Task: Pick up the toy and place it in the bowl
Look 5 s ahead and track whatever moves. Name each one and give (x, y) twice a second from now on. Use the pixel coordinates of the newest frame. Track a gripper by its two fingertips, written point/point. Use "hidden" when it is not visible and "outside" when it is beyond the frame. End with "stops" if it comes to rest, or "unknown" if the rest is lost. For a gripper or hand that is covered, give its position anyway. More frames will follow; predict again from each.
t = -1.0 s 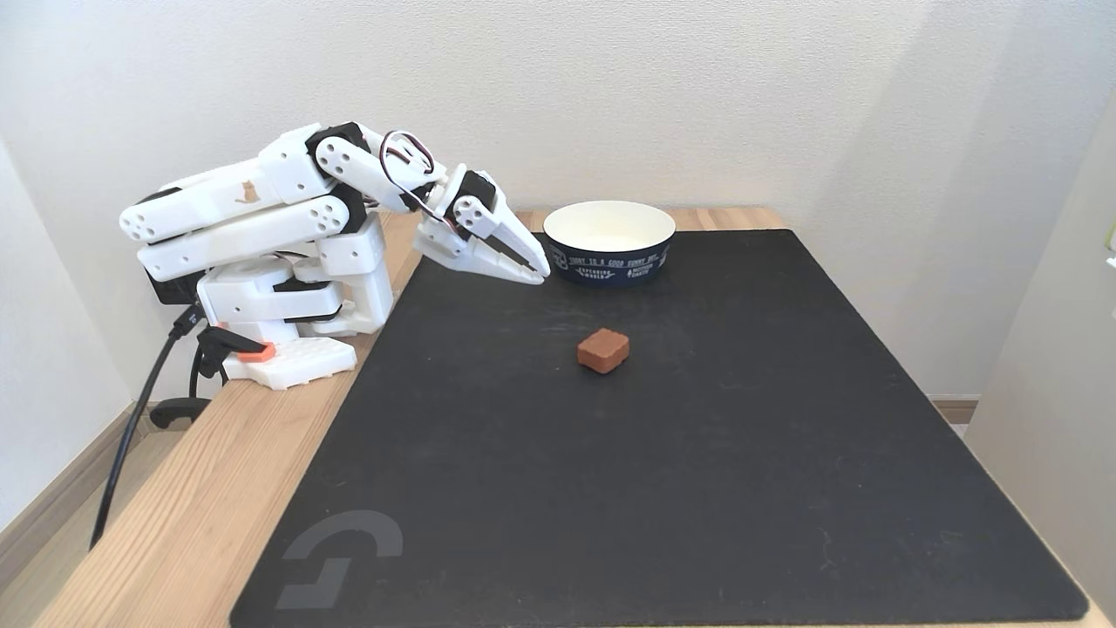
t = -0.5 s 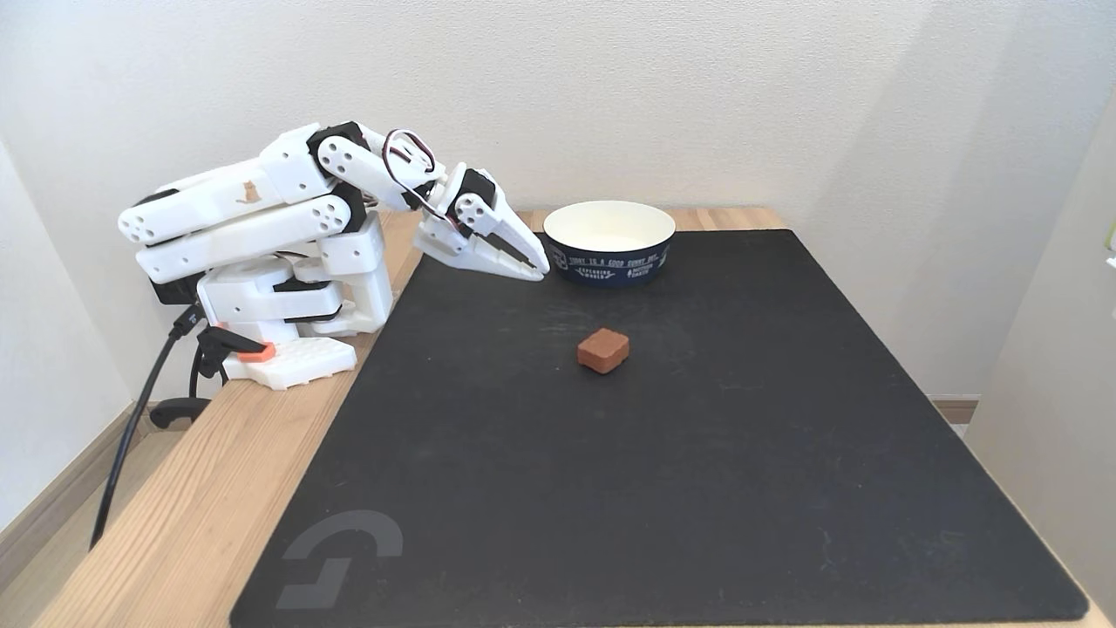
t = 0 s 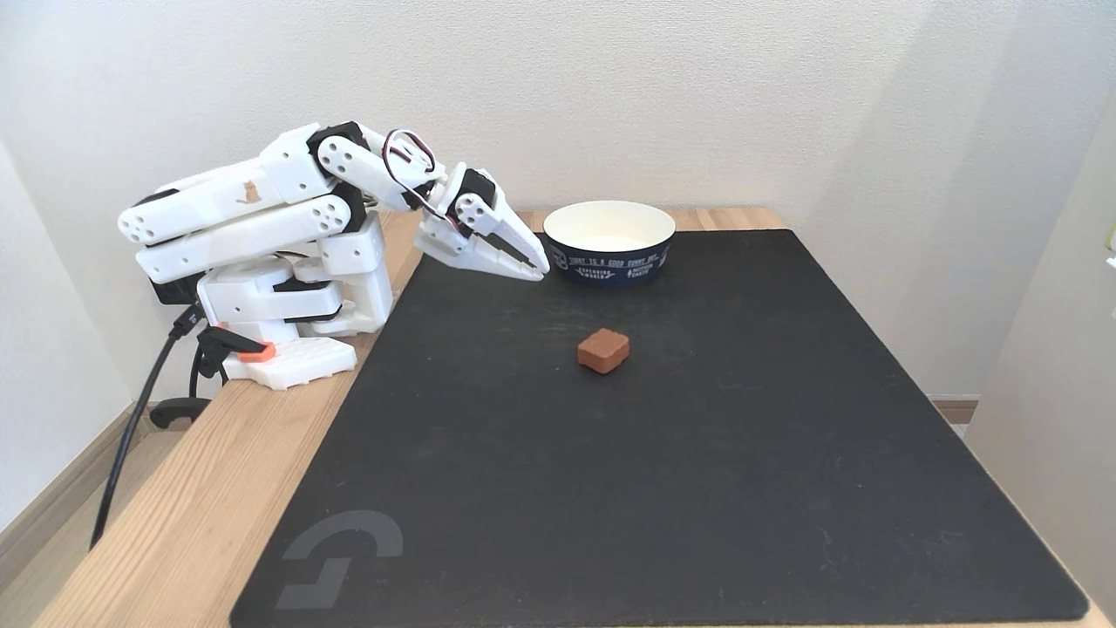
brown toy block: (603, 351) (603, 351) (603, 351) (603, 351) (603, 351) (603, 351) (604, 328) (605, 271) (607, 215) (638, 248) (636, 244)
white robot gripper: (542, 277)/(548, 270) (541, 280)/(577, 233) (552, 298)/(605, 269) (565, 320)/(633, 324) (570, 340)/(645, 369) (568, 343)/(640, 374) (574, 326)/(638, 349) (583, 276)/(632, 279) (593, 227)/(626, 209) (598, 235)/(657, 176) (572, 249)/(577, 241)

